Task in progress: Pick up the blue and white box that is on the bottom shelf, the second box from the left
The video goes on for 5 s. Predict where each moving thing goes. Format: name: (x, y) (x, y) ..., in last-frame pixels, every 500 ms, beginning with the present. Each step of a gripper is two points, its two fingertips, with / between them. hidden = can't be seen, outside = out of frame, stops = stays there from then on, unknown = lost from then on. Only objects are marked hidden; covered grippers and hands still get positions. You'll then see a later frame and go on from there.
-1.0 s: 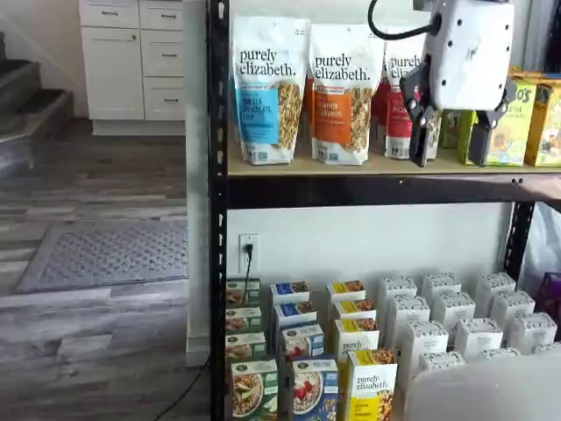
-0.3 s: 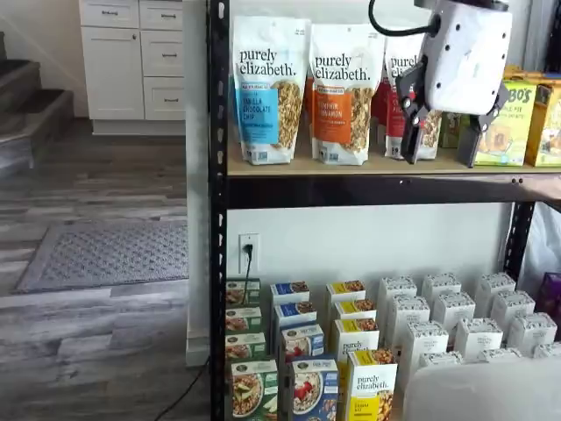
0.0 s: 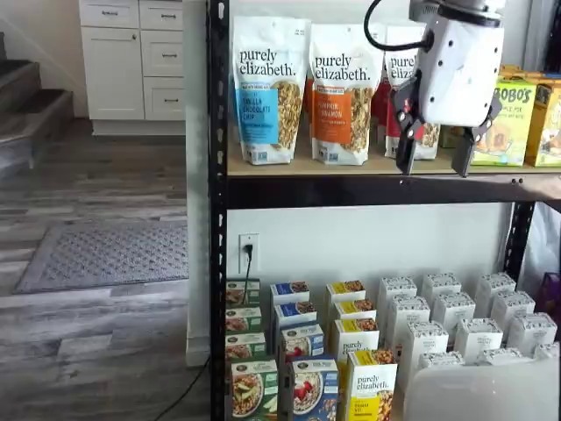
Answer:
robot gripper: (404, 174)/(461, 176) (394, 205)/(449, 207) (383, 237)/(436, 237) (372, 266)/(423, 266) (361, 296)/(410, 295) (350, 321)/(397, 320) (340, 341)/(386, 343) (330, 355)/(376, 354) (325, 376)/(368, 373) (321, 385)/(363, 381) (318, 389)/(359, 386)

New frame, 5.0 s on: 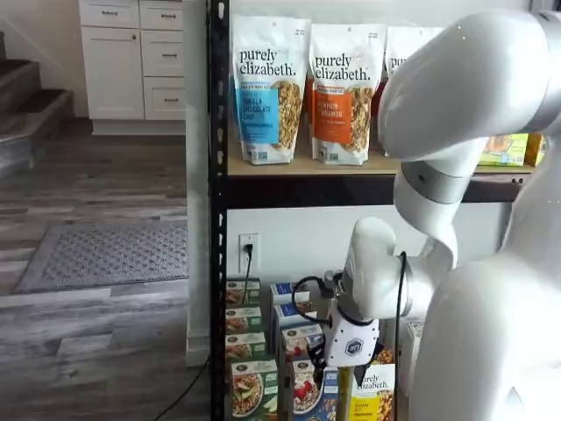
robot gripper: (318, 389)/(359, 386) (317, 392)/(357, 389) (315, 395)/(355, 391) (314, 396)/(353, 392) (313, 391)/(352, 388) (312, 391)/(351, 388) (312, 394)/(350, 390) (313, 393)/(351, 390) (314, 391)/(352, 389) (314, 392)/(352, 390) (313, 398)/(351, 396)

